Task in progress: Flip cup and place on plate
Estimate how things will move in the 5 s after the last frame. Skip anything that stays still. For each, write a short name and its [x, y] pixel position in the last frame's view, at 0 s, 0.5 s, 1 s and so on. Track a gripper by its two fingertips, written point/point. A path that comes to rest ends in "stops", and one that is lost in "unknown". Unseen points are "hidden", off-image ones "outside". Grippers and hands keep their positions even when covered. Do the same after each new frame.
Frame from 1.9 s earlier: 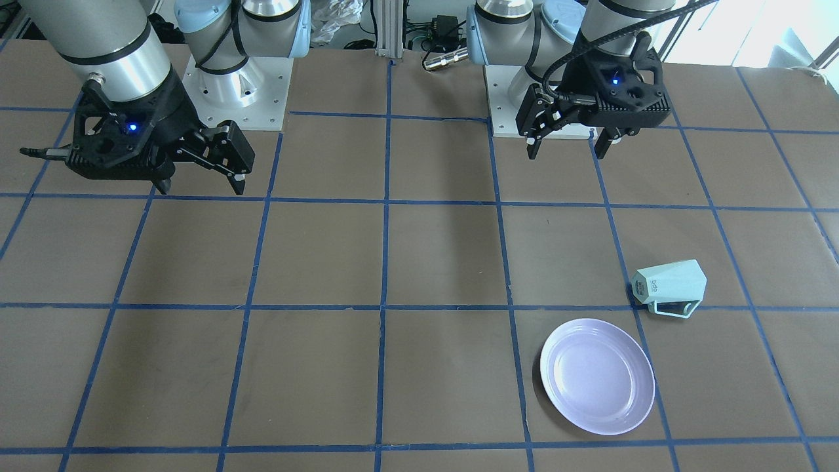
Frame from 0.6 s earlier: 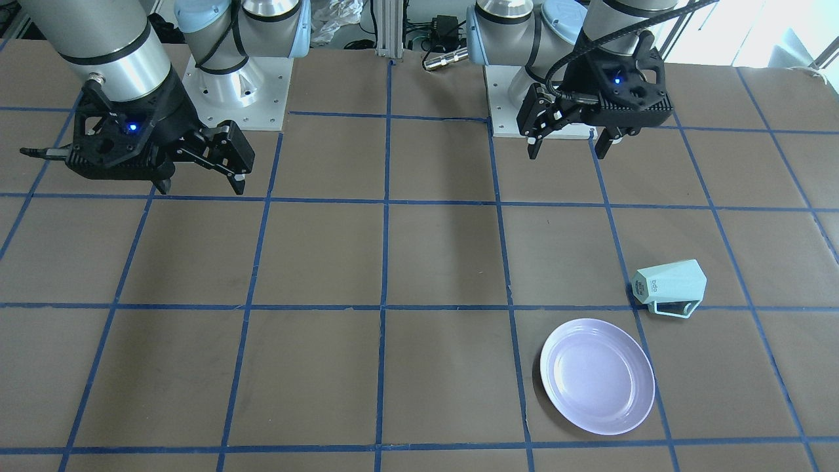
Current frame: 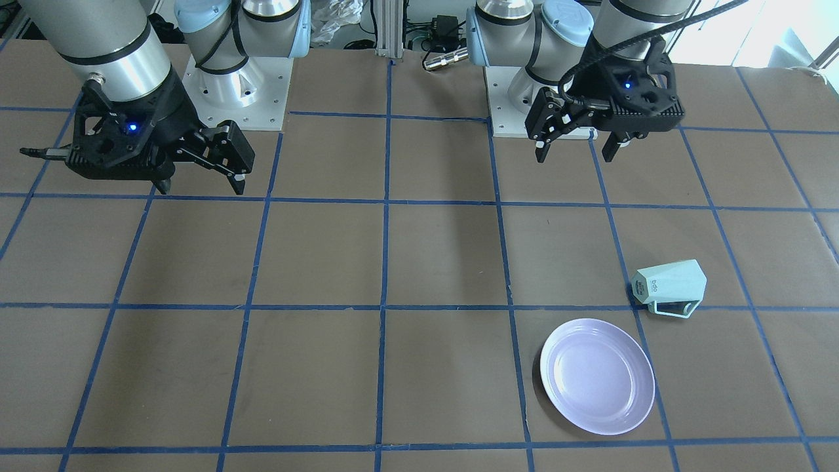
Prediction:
right gripper: [540, 163]/[608, 161] [602, 186]/[659, 188] [653, 209]/[699, 216] [684, 232]/[720, 245] [692, 243]/[720, 259] [689, 249]/[712, 265] [686, 255]/[703, 271] [676, 258]/[694, 271] [675, 260]/[689, 270] [677, 263]/[685, 268] [673, 261]/[678, 265]

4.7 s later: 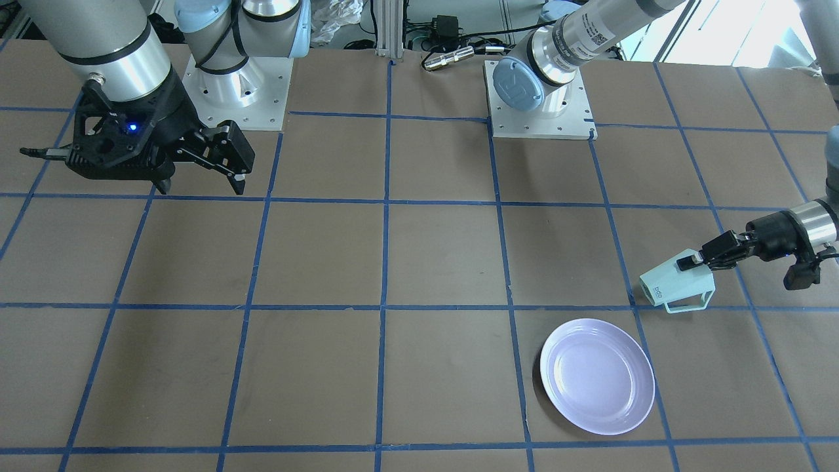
mint green faceted cup: [678, 282] [674, 279] [670, 276] [666, 273] [651, 299] [636, 327] [624, 348] [614, 367] stops
right gripper: [678, 264]/[683, 267] [669, 260]/[674, 264] [661, 256]/[666, 261] [652, 252]/[657, 257] [636, 279]/[642, 285] [619, 309]/[627, 314] [608, 333]/[616, 338] [598, 356]/[607, 361] [593, 361]/[603, 366] [584, 333]/[611, 345] [576, 298]/[619, 317]

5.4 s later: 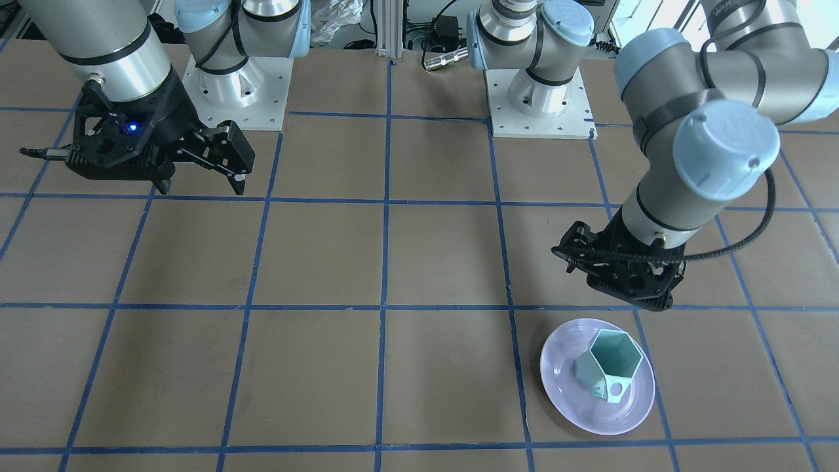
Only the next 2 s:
right gripper: [569, 270]/[625, 294] [557, 235]/[617, 251] [546, 199]/[608, 208] [534, 164]/[599, 166] [533, 162]/[600, 162]

